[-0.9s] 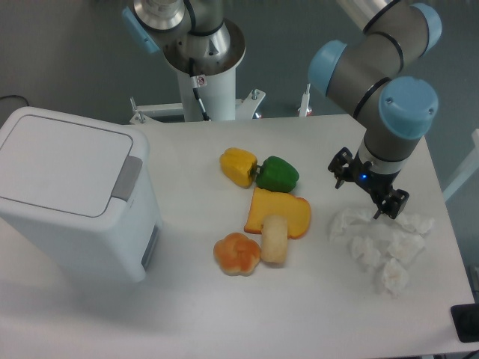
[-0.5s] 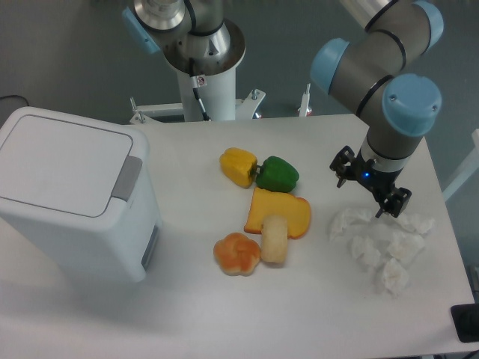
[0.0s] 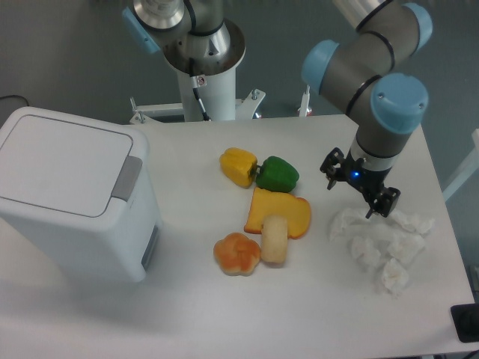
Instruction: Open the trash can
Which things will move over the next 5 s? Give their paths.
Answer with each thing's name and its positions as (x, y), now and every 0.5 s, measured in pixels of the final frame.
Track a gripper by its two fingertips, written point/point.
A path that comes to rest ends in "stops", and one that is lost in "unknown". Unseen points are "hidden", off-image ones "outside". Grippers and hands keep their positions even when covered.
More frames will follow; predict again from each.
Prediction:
gripper: (368, 214)/(333, 188) (355, 210)/(316, 188) (306, 196)/(263, 178) (241, 193)/(191, 178) (205, 192)/(150, 174) (195, 200)/(141, 183) (186, 206)/(132, 189) (184, 203)/(130, 187) (178, 201)/(125, 184) stops

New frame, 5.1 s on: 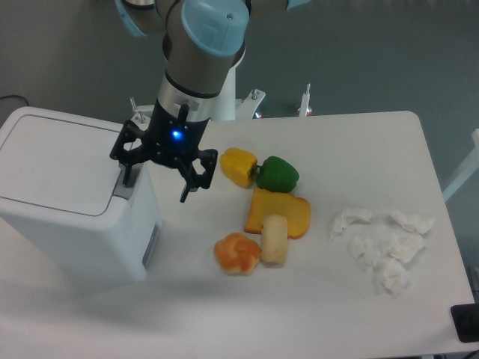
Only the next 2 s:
gripper: (180, 198)/(128, 182) (184, 198)/(132, 182) (185, 199)/(132, 183) (240, 212)/(188, 199) (299, 226)/(252, 211)

